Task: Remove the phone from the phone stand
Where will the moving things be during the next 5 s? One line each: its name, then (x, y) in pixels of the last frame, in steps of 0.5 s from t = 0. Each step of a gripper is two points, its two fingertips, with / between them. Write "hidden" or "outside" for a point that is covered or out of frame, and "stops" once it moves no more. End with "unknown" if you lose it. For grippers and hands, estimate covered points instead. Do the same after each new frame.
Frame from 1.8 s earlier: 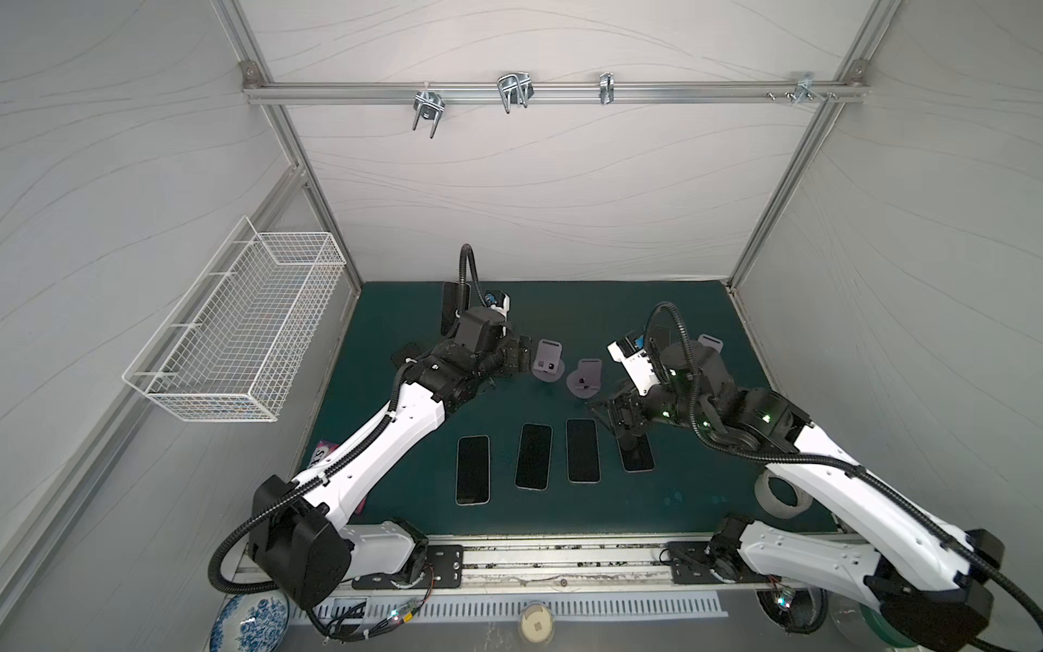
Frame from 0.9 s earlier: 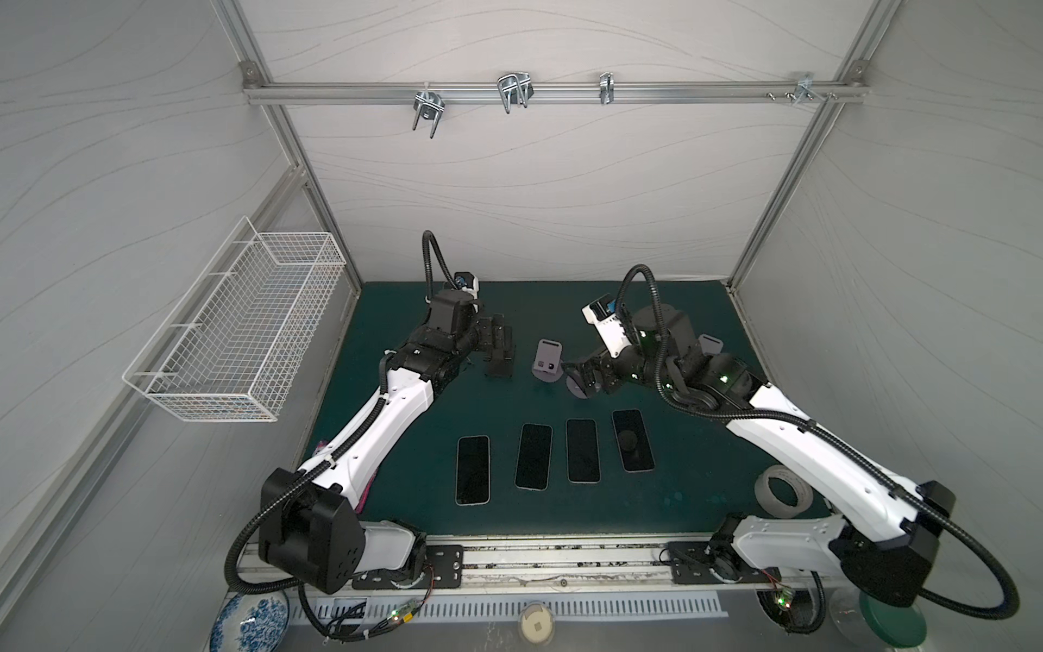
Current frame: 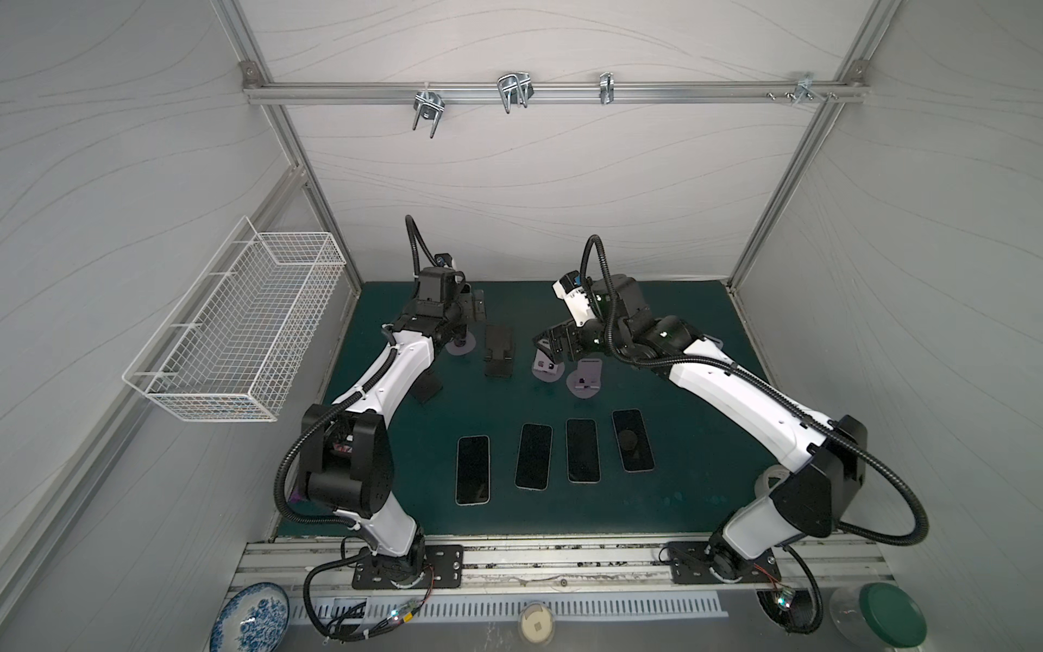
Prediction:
left gripper: (456, 326)/(482, 319) (447, 305)/(474, 302) (445, 295)/(474, 293) (443, 296)/(474, 296) (443, 300)/(474, 300) (443, 302)/(474, 302) (442, 305)/(474, 305) (442, 305)/(473, 305) (443, 305)/(473, 305) (443, 303)/(473, 303) (442, 295)/(470, 295)

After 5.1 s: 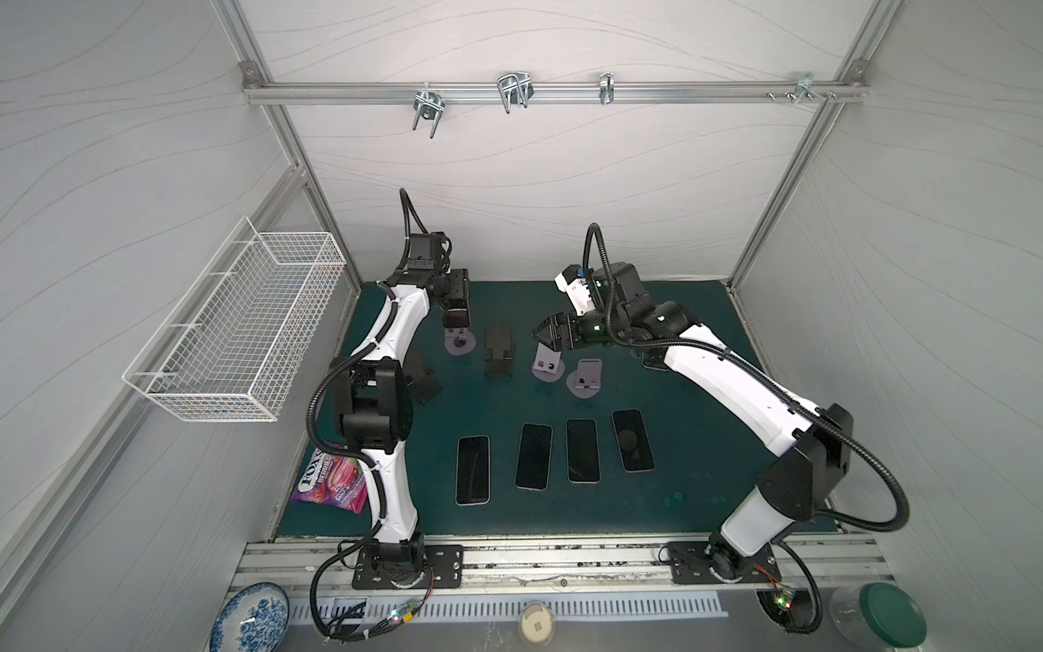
black smartphone: (456, 298) (460, 310) (464, 335) (468, 360) (465, 368) (460, 372) (455, 378) (451, 384) (452, 390) stops
left gripper: (442, 293)/(469, 293) (443, 305)/(474, 303) (447, 330)/(477, 328) (450, 355)/(481, 354) (447, 363)/(479, 362) (442, 368)/(475, 366) (437, 373)/(470, 371) (434, 379)/(467, 377) (436, 385)/(468, 381) stops
right gripper: (551, 350)/(535, 333) (556, 360)/(539, 341) (554, 377)/(537, 355) (552, 393)/(535, 368) (544, 413)/(526, 390) (541, 428)/(522, 405) (542, 433)/(523, 410) (540, 434)/(522, 411) (541, 435)/(522, 412) (546, 434)/(528, 413) (554, 423)/(537, 403)

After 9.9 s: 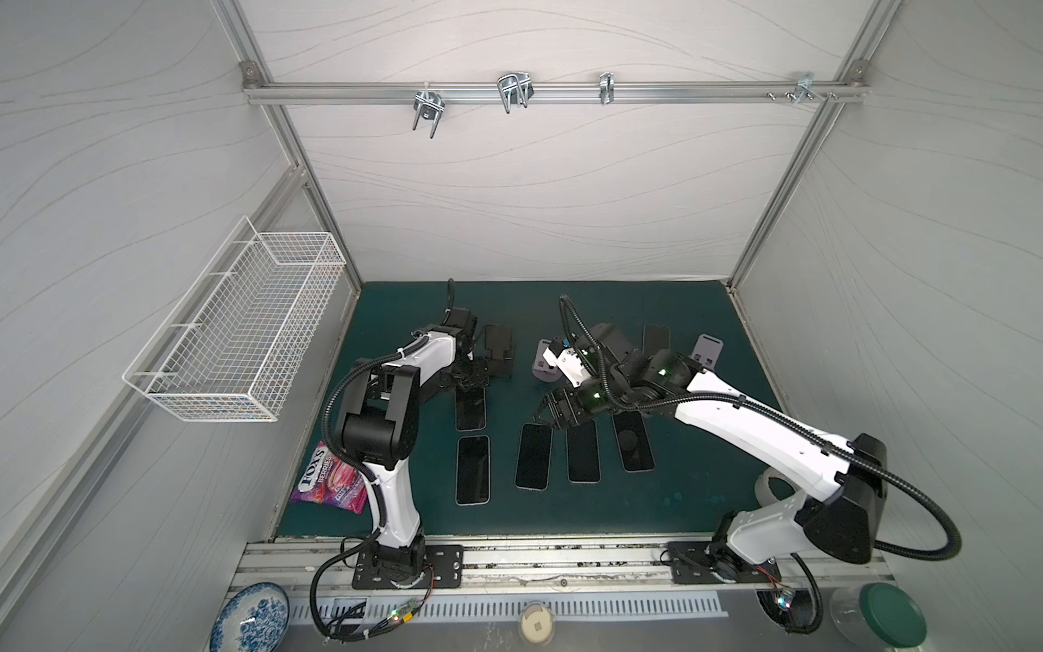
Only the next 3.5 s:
left gripper: (453, 391)/(487, 388) (454, 390)/(489, 386) (455, 388)/(490, 385) (456, 377)/(492, 373) (458, 370)/(488, 364) (458, 396)/(482, 385) (451, 399)/(462, 383) (439, 392)/(446, 376)
right gripper: (551, 429)/(533, 411) (552, 429)/(534, 412) (554, 430)/(536, 412) (562, 430)/(544, 412) (579, 427)/(561, 404) (613, 409)/(595, 388) (642, 411)/(630, 388) (658, 406)/(649, 383)

